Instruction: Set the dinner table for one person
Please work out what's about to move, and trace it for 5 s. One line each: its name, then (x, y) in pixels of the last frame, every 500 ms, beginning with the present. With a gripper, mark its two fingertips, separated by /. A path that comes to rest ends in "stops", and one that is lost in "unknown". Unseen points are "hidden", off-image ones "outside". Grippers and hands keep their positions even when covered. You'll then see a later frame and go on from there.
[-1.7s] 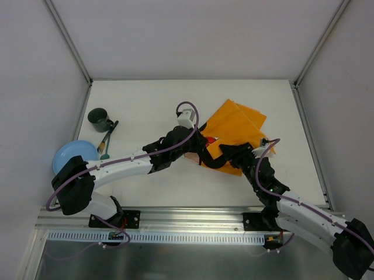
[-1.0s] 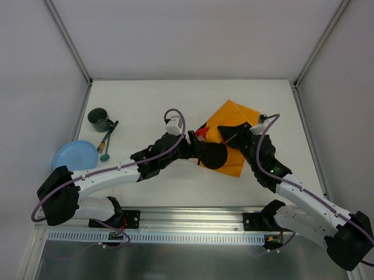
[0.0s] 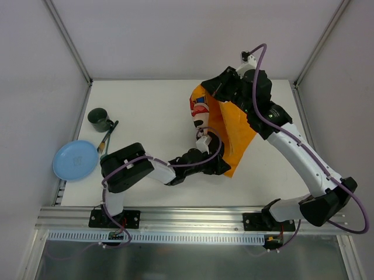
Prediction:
orange cartoon placemat: (225, 125) (229, 124) (229, 126) (229, 128) (229, 128) (231, 129) (227, 135) (214, 149) (201, 167) (199, 178) (202, 179)
robot's left gripper: (219, 166)/(231, 167) (221, 163)/(233, 164) (201, 158)/(216, 162) (185, 167)/(200, 169) (197, 164)/(213, 167) (211, 162)/(212, 162) (192, 154)/(193, 154) (160, 136)/(161, 136) (134, 135)/(134, 135) (173, 149)/(174, 149) (180, 143)/(180, 143)
robot's right gripper: (203, 83)/(203, 83) (219, 84)/(219, 84) (221, 85)/(221, 85) (221, 84)/(221, 84) (223, 84)/(223, 84) (227, 90)/(227, 90) (237, 89)/(237, 89) (259, 102)/(259, 102) (278, 135)/(278, 135) (251, 146)/(251, 146) (246, 139)/(246, 139)

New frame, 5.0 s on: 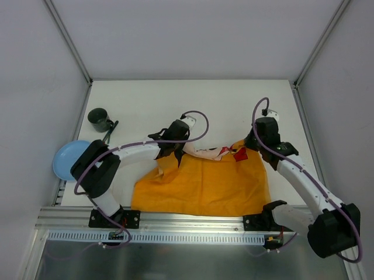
orange cartoon placemat: (202, 180) (201, 171) (201, 163) (202, 160) (202, 157) stops
robot's left gripper: (180, 144)/(180, 144) (177, 127)/(177, 127) (170, 120)/(171, 120) (155, 99)/(173, 106) (160, 121)/(179, 122) (138, 131)/(155, 125) (146, 133)/(160, 125) (161, 132)/(162, 132) (161, 122)/(167, 121) (133, 127)/(153, 123) (155, 134)/(173, 132)
robot's right gripper: (246, 139)/(246, 139) (242, 134)/(242, 134) (247, 124)/(247, 124) (247, 101)/(266, 108) (239, 117)/(258, 123) (234, 134)/(253, 140) (233, 137)/(252, 143) (235, 139)/(254, 145) (233, 141)/(252, 147) stops

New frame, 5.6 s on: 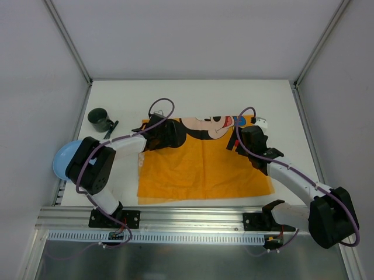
orange cartoon placemat: (204, 159) (205, 160) (205, 160) (204, 163) (203, 166) (203, 167) (203, 161) (204, 151) (205, 145) (199, 144) (196, 144)
robot's left gripper: (161, 146)/(178, 142) (158, 151)/(177, 148) (154, 178)/(172, 173) (156, 189)/(173, 183) (164, 169)/(186, 166) (159, 151)/(171, 148) (164, 142)/(167, 141) (171, 126)/(172, 125) (173, 120)/(174, 119) (158, 125)/(160, 124) (147, 125)/(162, 115)
robot's right gripper: (230, 142)/(248, 148) (229, 144)/(248, 150) (229, 145)/(248, 150) (230, 146)/(248, 151) (229, 147)/(247, 153) (229, 133)/(229, 133) (229, 130)/(229, 130) (233, 122)/(233, 122) (226, 111)/(226, 111) (222, 110)/(222, 110) (215, 106)/(228, 112)

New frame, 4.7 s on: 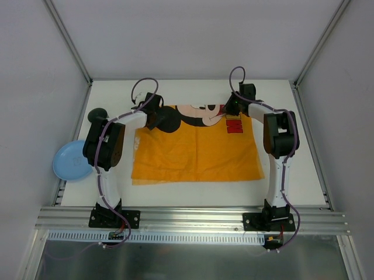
blue plate: (75, 160) (75, 160) (75, 160) (75, 160) (75, 160) (75, 160) (75, 160) (75, 160) (77, 154) (79, 150) (89, 143)
robot's left gripper: (154, 126)/(162, 119) (145, 118)/(161, 108) (127, 129)/(146, 120) (95, 178)/(106, 158) (108, 171)/(117, 154) (106, 169)/(112, 151) (98, 178)/(99, 159) (90, 173)/(84, 156) (87, 164)/(84, 158) (89, 164)/(88, 163) (89, 159)/(89, 158)
robot's right gripper: (221, 111)/(222, 111) (215, 106)/(230, 113) (186, 124)/(203, 125) (174, 153)/(191, 151) (180, 165)/(197, 163) (180, 166)/(196, 163) (176, 165)/(193, 161) (171, 167)/(189, 162) (169, 167)/(186, 162) stops

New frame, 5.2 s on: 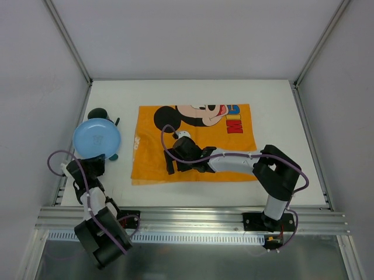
blue plate: (96, 139) (131, 120) (166, 125) (186, 132) (195, 135) stops
robot's left gripper: (102, 156)/(102, 154) (117, 131)/(117, 130) (162, 144)/(163, 143) (181, 143)/(182, 142) (182, 143)/(183, 143) (179, 145)/(191, 136) (172, 137)/(186, 129) (126, 136)/(140, 122) (114, 140)/(126, 125) (102, 147)/(115, 131) (96, 152)/(106, 133)
robot's right gripper: (168, 169)/(185, 164) (178, 152)/(197, 148) (218, 127)/(239, 130) (222, 134)/(243, 136) (228, 135)/(248, 138) (228, 136)/(249, 139) (227, 137)/(247, 140) (226, 142)/(245, 144) (220, 143)/(239, 144) (149, 102)/(168, 98) (160, 141)/(177, 136)

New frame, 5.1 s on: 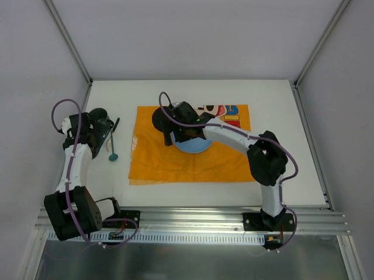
dark green mug: (100, 120) (100, 120) (100, 120) (101, 119) (106, 117) (118, 111) (141, 84) (198, 96) (220, 102) (227, 111) (229, 108)
robot's left gripper: (96, 149)/(105, 131) (91, 139)/(97, 122) (91, 131)/(96, 116) (93, 130)/(96, 119) (95, 125)/(95, 125) (111, 118)/(112, 117) (133, 86)/(133, 86) (189, 96)/(190, 96) (213, 101)/(214, 101) (217, 111)/(218, 111) (220, 108)/(221, 108)
robot's right gripper: (166, 143)/(183, 138) (176, 145)/(193, 139) (179, 150)/(196, 145) (182, 150)/(199, 145) (185, 149)/(202, 144) (187, 150)/(205, 145) (192, 147)/(210, 143) (207, 149)/(227, 147) (218, 154)/(239, 154) (224, 157)/(245, 158) (225, 160)/(245, 161)

